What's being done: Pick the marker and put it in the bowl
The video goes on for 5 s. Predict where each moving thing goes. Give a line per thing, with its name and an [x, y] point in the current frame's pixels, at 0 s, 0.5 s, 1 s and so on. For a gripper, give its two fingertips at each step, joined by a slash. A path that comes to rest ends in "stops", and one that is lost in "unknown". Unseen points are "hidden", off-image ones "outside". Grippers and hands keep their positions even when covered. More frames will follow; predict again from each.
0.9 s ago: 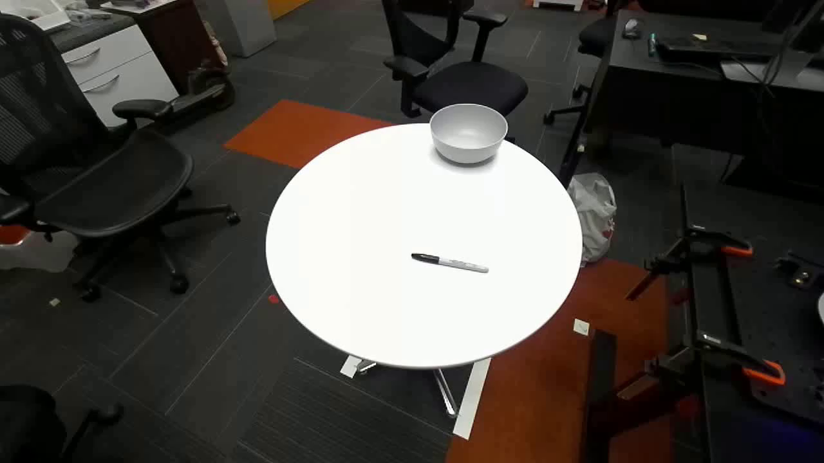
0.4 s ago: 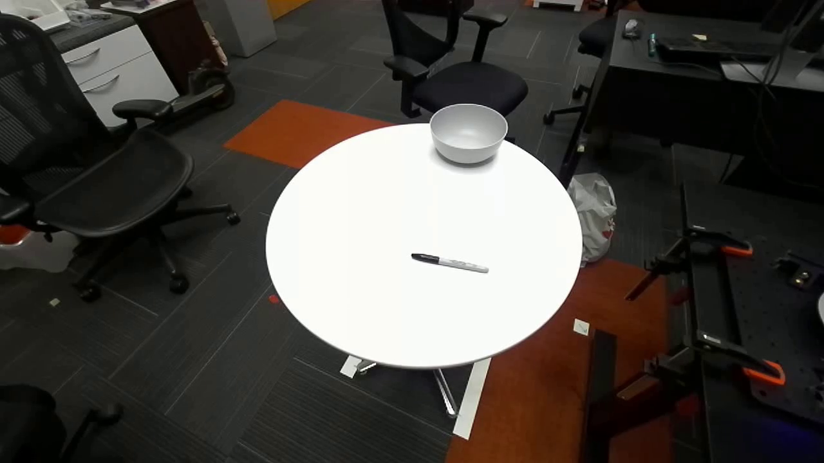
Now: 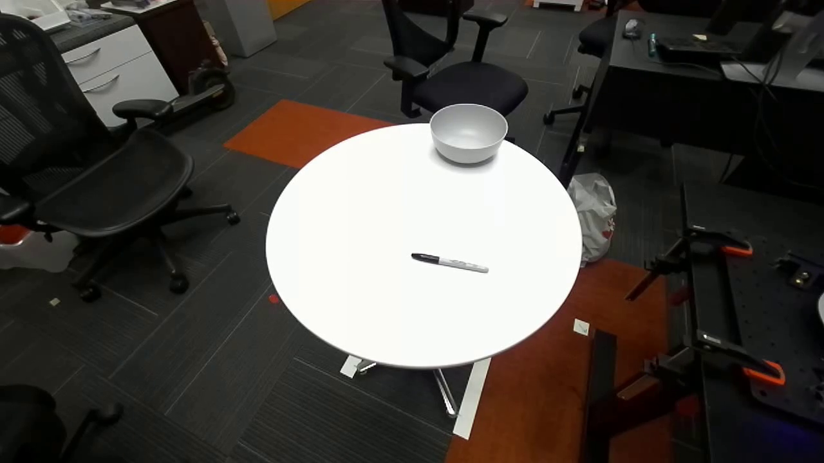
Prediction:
black and grey marker: [451, 262] [451, 262] [451, 262] [451, 262] [451, 262] [451, 262] [451, 262] [451, 262] [450, 255] [447, 205] [468, 101]
gripper: [713, 31]/[750, 56] [594, 122]/[617, 164] [506, 193]/[507, 239] [467, 207]/[460, 249] [458, 216]/[450, 256] [454, 229]/[446, 268] [450, 235]/[442, 274] [447, 248]/[441, 275] [440, 255]/[439, 262] [434, 204]/[432, 210] [458, 83]/[454, 88]

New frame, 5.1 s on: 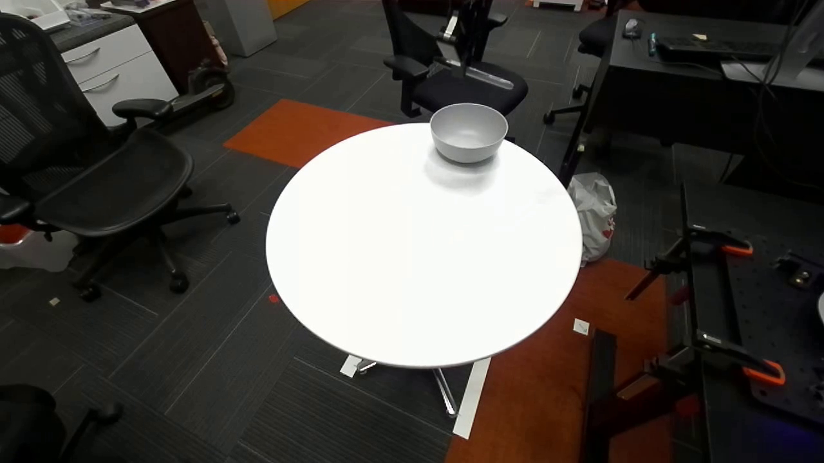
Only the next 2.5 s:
black and grey marker: [474, 73] [467, 77] [460, 95] [454, 113] [460, 127] [467, 142]
gripper: [461, 68]/[457, 73] [460, 72]/[456, 76] [456, 96]/[452, 100] [453, 113]/[449, 117] [459, 113]/[449, 120] [467, 104]/[442, 122]

